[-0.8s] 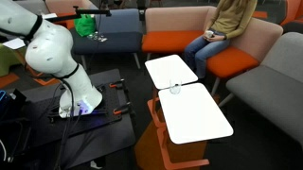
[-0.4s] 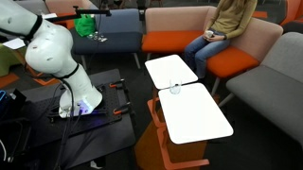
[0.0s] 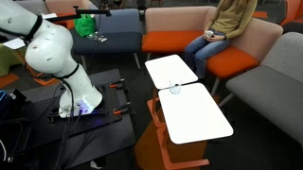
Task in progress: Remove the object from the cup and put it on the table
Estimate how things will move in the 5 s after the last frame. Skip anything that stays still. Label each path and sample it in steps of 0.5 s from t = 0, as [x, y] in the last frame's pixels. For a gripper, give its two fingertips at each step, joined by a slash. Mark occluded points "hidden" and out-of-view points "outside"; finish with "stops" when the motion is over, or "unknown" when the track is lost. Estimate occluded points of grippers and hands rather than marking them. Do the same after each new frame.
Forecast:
gripper: [144, 20]/[143, 16] [148, 27]/[145, 22] [168, 42]/[158, 39] [174, 60]/[161, 57] [176, 66]/[162, 63] [178, 67]/[164, 65] [177, 74]/[169, 74] [179, 77]/[174, 78] [180, 82]/[175, 82] [179, 83]/[175, 83] [179, 84]/[175, 84]

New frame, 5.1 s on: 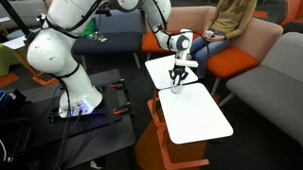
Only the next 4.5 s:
marker with black cap: [176, 86] [175, 86] [175, 86] [174, 81] [175, 72] [180, 66] [184, 69] [182, 72] [180, 74] [178, 76]
gripper: [179, 85]/[174, 84] [177, 86]/[175, 86] [177, 86]/[175, 86] [176, 82]/[174, 81] [177, 71]/[176, 71] [182, 65]/[180, 65] [185, 70]/[184, 70] [184, 72]/[183, 73] [180, 75]/[179, 75] [183, 71]/[179, 73]

